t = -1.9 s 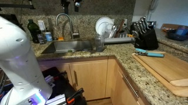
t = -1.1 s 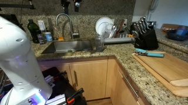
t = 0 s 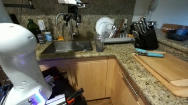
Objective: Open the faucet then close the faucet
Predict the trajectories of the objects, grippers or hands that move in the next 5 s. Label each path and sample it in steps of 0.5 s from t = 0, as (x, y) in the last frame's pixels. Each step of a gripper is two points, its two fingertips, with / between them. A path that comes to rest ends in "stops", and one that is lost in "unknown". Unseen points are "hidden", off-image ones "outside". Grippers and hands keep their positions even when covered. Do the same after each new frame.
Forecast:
gripper: (77, 28)/(67, 26) (82, 31)/(74, 30) (78, 36)/(70, 36) (76, 34)/(69, 33) (75, 30)/(68, 29) (76, 29)/(70, 28) (77, 29)/(71, 28) (80, 30)/(75, 29) (81, 31)/(75, 30) stops

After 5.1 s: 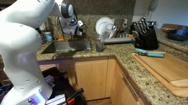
gripper: (81, 31)/(77, 31) (80, 31)/(78, 30) (80, 31)/(79, 31) (81, 31)/(79, 30) (81, 24)/(75, 22) (88, 22)/(83, 21) (88, 24)/(82, 22) (87, 33)/(82, 31) (85, 37)/(81, 35) (86, 37)/(81, 34) (85, 35)/(81, 33)

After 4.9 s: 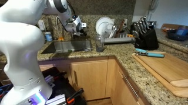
gripper: (85, 35)/(81, 33) (84, 35)/(80, 32) (84, 35)/(80, 32) (83, 28)/(79, 25) (84, 27)/(80, 23) (90, 19)/(86, 16) (91, 25)/(87, 22) (91, 27)/(87, 24) (91, 32)/(88, 29) (84, 32)/(80, 29) (83, 32)/(79, 28)

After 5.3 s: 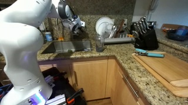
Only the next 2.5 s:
gripper: (83, 32)/(79, 28) (82, 28)/(79, 23) (86, 31)/(83, 27) (86, 33)/(82, 29) (85, 37)/(81, 33) (84, 34)/(79, 30)

